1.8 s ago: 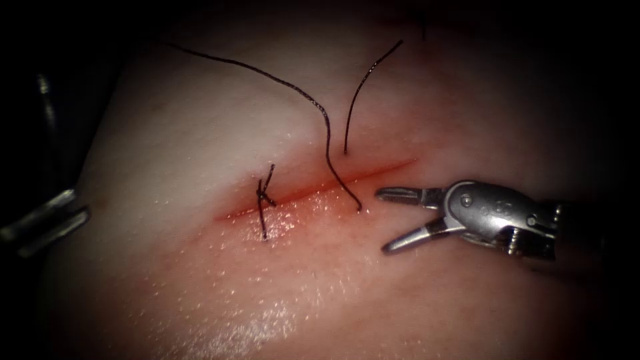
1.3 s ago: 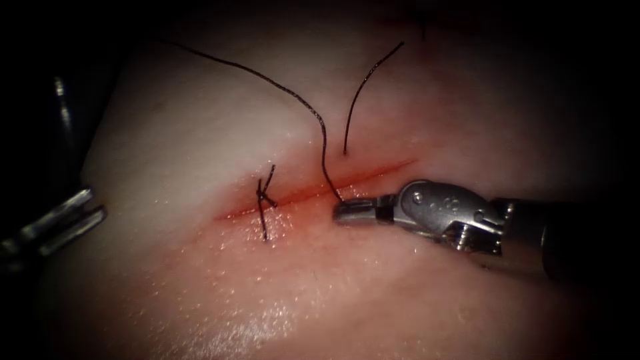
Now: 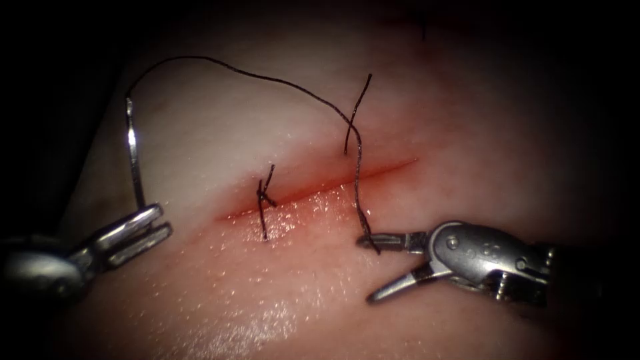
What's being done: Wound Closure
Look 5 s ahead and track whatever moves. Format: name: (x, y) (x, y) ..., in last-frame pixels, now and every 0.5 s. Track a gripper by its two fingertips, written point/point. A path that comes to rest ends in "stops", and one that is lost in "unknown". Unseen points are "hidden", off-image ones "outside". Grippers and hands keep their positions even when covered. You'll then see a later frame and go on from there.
curved metal suture needle: (134, 156) (127, 175) (203, 240) (271, 240) (254, 283) (253, 284) (253, 284) (253, 284) (252, 285) (252, 289) (234, 300)
black suture thread: (302, 115) (305, 120) (364, 155) (387, 176) (377, 176) (377, 176) (377, 176) (377, 176) (375, 177) (369, 177) (361, 171)
left gripper: (159, 209)/(170, 229) (148, 232)/(158, 251) (208, 311)/(212, 330) (280, 301)/(281, 320) (175, 235)/(187, 359) (194, 150)/(232, 287) (310, 105)/(353, 204) (323, 107)/(346, 179) (326, 130)/(337, 167) (328, 148)/(329, 156) (335, 133)/(337, 144)
right gripper: (358, 241)/(368, 299) (452, 167)/(460, 223) (443, 95)/(440, 123) (478, 67)/(477, 93) (480, 77)/(478, 104) (473, 100)/(472, 130) (470, 106)/(471, 137) (465, 115)/(466, 147) (461, 120)/(462, 153) (459, 123)/(458, 154) (450, 113)/(448, 131)

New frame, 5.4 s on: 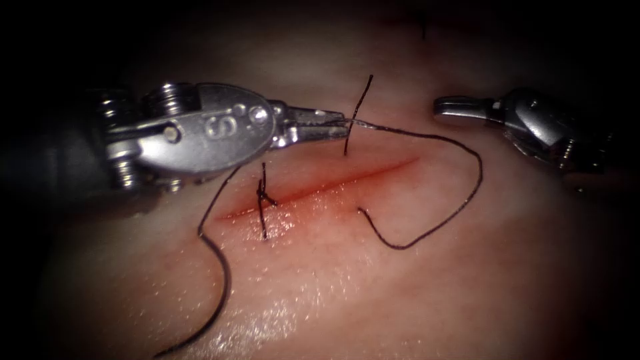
curved metal suture needle: (211, 306) (201, 253) (198, 287) (197, 311) (210, 291) (208, 274) (198, 289) (188, 304) (199, 295) (211, 285) (222, 276)
black suture thread: (362, 165) (351, 150) (345, 155) (348, 157) (336, 157) (328, 154) (332, 164) (335, 174) (338, 166) (341, 157) (344, 149)
left gripper: (345, 117)/(348, 131) (305, 94)/(309, 105) (337, 151)/(339, 162) (354, 173)/(356, 185) (349, 146)/(351, 159) (334, 131)/(336, 143) (337, 165)/(338, 176) (340, 198)/(341, 208) (348, 182)/(349, 192) (356, 166)/(357, 176) (364, 150)/(365, 160)
right gripper: (435, 102)/(435, 110) (366, 160)/(367, 171) (321, 121)/(321, 133) (309, 114)/(306, 147) (314, 127)/(313, 180) (306, 146)/(311, 203) (315, 137)/(318, 190) (323, 127)/(325, 178) (333, 114)/(326, 151) (344, 100)/(327, 124) (354, 87)/(328, 97)

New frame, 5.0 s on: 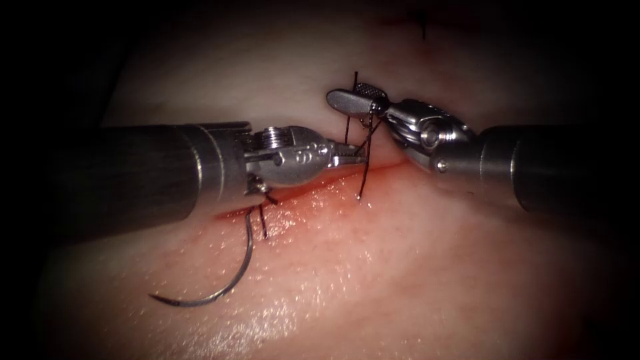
curved metal suture needle: (222, 276) (220, 277) (213, 278) (219, 248) (214, 171) (200, 98) (202, 56) (194, 36) (193, 37) (188, 33) hidden
black suture thread: (344, 149) (342, 151) (334, 155) (325, 155) (318, 128) (330, 114) (346, 120) (350, 129) (346, 131) (342, 136) (342, 145)
left gripper: (364, 150)/(365, 160) (360, 150)/(361, 160) (339, 148)/(340, 158) (326, 108)/(327, 117) (317, 61)/(319, 70) outside outside outside outside outside outside
right gripper: (354, 87)/(328, 97) (343, 91)/(322, 100) (348, 109)/(344, 114) (351, 165)/(347, 172) (367, 211)/(362, 218) (377, 228)/(372, 235) (397, 239)/(391, 246) (402, 248)/(396, 256) (393, 253)/(387, 261) (389, 263)/(383, 271) (380, 239)/(374, 247)

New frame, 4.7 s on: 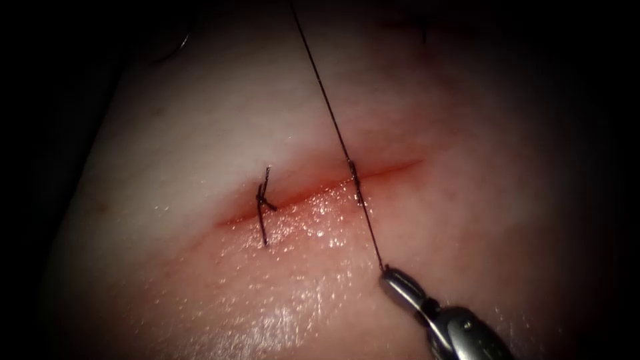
curved metal suture needle: (183, 32) hidden hidden hidden hidden (200, 141) (207, 143) (203, 142) (202, 142) (202, 141) (208, 147)
black suture thread: (340, 138) (344, 150) (347, 162) (351, 174) (364, 168) (375, 165) (375, 183) (374, 191) (374, 197) (372, 199) (366, 202)
left gripper: outside outside outside (296, 127)/(299, 139) (336, 143)/(338, 153) (369, 154)/(371, 164) (378, 159)/(379, 169) (370, 167)/(371, 177) (365, 167)/(366, 177) (363, 169)/(364, 179) (359, 188)/(360, 198)
right gripper: (388, 269)/(381, 277) (375, 219)/(370, 227) (363, 168)/(359, 177) (350, 118)/(348, 127) (357, 129)/(357, 138) (370, 152)/(373, 161) (386, 218)/(391, 225) (382, 224)/(389, 234) (393, 216)/(408, 259) (390, 218)/(404, 268) (386, 220)/(390, 230)

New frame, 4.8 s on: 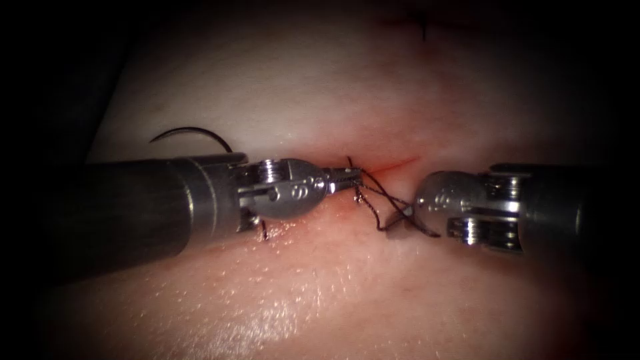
curved metal suture needle: (203, 140) (217, 162) (230, 183) (228, 227) (224, 272) (225, 306) (228, 318) (215, 303) hidden (186, 167) (189, 154)
black suture thread: (369, 198) (360, 209) (351, 221) (349, 237) (349, 246) (349, 237) (353, 239) (374, 243) (368, 206) (365, 161) (362, 138)
left gripper: (359, 173)/(360, 182) (359, 219)/(360, 228) (359, 265)/(361, 275) outside outside outside outside outside outside (337, 150)/(336, 164) (330, 95)/(329, 107)
right gripper: (386, 226)/(390, 236) (386, 208)/(391, 218) (387, 189)/(392, 199) (376, 166)/(382, 175) (363, 143)/(370, 149) (351, 126)/(356, 132) (343, 121)/(348, 133) (338, 88)/(344, 121) (359, 47)/(364, 84) (355, 65)/(357, 86) (343, 141)/(346, 152)

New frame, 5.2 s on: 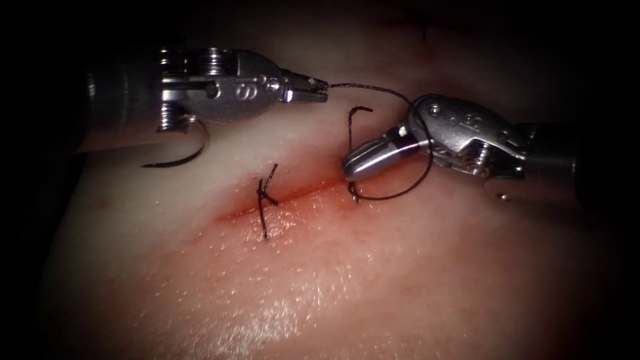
curved metal suture needle: (191, 148) hidden (167, 171) hidden hidden hidden hidden (158, 135) (176, 106) (195, 67) (202, 48)
black suture thread: (360, 134) (360, 147) (356, 163) (358, 166) (358, 161) (355, 162) (348, 161) (330, 138) (328, 118) (334, 112) (335, 110)
left gripper: (328, 85)/(327, 97) (332, 132)/(332, 143) (356, 174)/(358, 185) (363, 186)/(365, 197) (363, 181)/(365, 192) (363, 182)/(365, 192) (349, 167)/(350, 177) (323, 97)/(324, 106) outside outside outside
right gripper: (343, 164)/(348, 177) (333, 122)/(335, 134) (338, 103)/(321, 135) (368, 97)/(339, 122) (374, 93)/(345, 111) (355, 101)/(342, 111) (347, 114)/(343, 120) (344, 133)/(340, 141) (347, 160)/(343, 168) (352, 177)/(347, 186) (353, 183)/(348, 192)

